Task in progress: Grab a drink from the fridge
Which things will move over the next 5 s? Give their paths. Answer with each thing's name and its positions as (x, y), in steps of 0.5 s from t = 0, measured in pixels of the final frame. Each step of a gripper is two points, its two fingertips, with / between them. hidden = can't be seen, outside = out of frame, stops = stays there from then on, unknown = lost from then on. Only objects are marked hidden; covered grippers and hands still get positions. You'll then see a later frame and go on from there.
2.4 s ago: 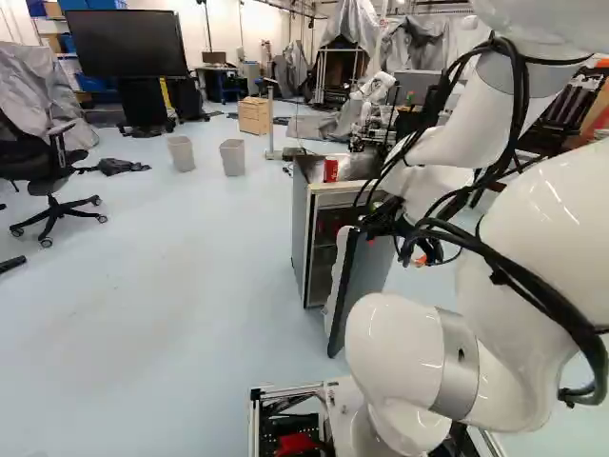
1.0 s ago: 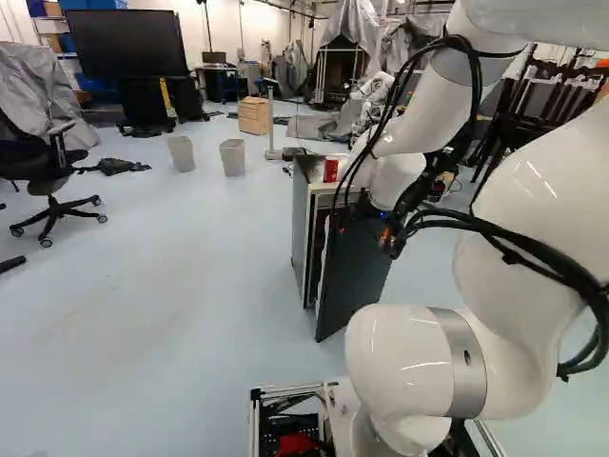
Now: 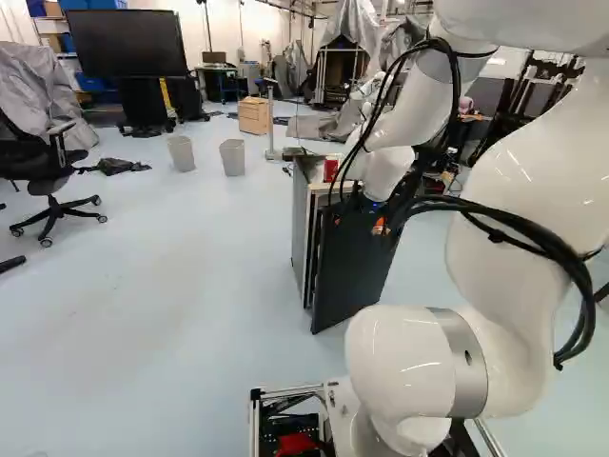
robot gripper: (337, 222)/(378, 227) (335, 218)/(376, 221) (333, 219)/(373, 221) (332, 218)/(370, 220) (331, 215)/(369, 216) (330, 212)/(367, 213) (330, 213)/(367, 214) (332, 218)/(371, 220) (334, 218)/(375, 221) (336, 208)/(377, 210) (333, 196)/(375, 198)

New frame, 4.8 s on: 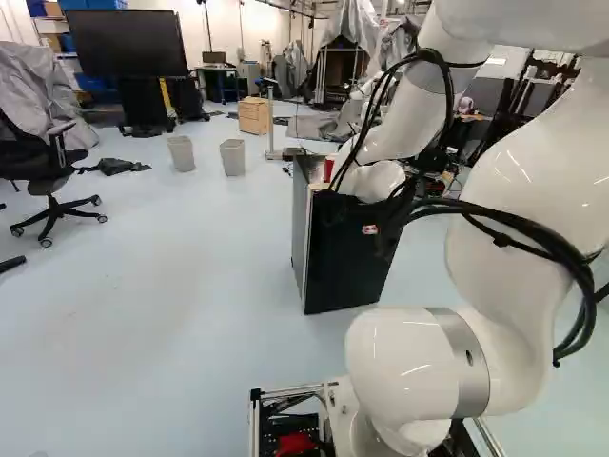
robot gripper: (335, 199)/(377, 201) (330, 193)/(371, 194) (325, 186)/(365, 187) (321, 180)/(360, 180) (319, 177)/(355, 177) (316, 173)/(350, 173) (318, 172)/(345, 172) (323, 172)/(339, 172) (324, 169)/(338, 169) (324, 162)/(339, 162) (325, 156)/(340, 156)

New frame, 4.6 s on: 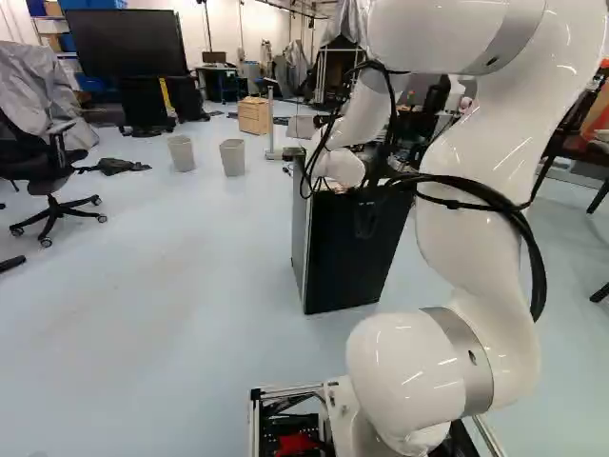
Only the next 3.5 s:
robot gripper: (324, 161)/(339, 161) (325, 155)/(340, 155) (326, 157)/(341, 157) (328, 166)/(344, 166) (334, 180)/(350, 180) (339, 194)/(357, 194) (343, 209)/(361, 209) (346, 223)/(365, 223)

